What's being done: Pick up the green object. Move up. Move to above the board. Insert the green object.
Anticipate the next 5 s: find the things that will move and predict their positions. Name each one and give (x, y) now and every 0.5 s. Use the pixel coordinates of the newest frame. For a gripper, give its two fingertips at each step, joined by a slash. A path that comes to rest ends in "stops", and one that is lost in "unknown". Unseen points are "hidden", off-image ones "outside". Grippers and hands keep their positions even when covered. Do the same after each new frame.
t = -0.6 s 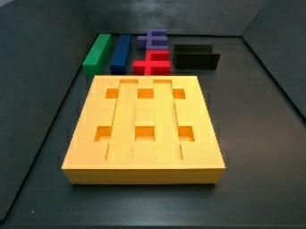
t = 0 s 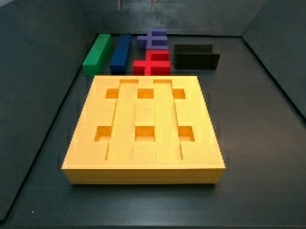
green rectangular block: (98, 54) (98, 54) (98, 54) (98, 54) (98, 54) (98, 54) (98, 54) (98, 54) (101, 52) (102, 51) (102, 49)
robot gripper: (120, 10)/(152, 11) (107, 22)/(138, 23) (94, 34)/(124, 35) (85, 43)/(115, 43) (82, 45)/(112, 46) (81, 47)/(111, 48) (85, 49)/(113, 50) (89, 50)/(109, 50) (93, 49)/(108, 50) (95, 47)/(109, 48) (95, 45)/(109, 46)

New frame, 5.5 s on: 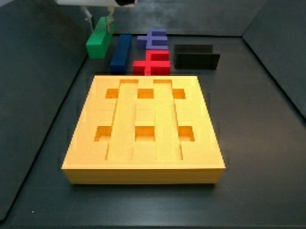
green rectangular block: (100, 36) (90, 0) hidden hidden hidden hidden (137, 2) (128, 44) (119, 77) (114, 97) (117, 109)
robot gripper: (93, 32)/(109, 33) outside outside outside outside outside outside (112, 32)/(148, 35) (105, 67)/(136, 69) (101, 89)/(129, 90) (104, 100)/(130, 101)

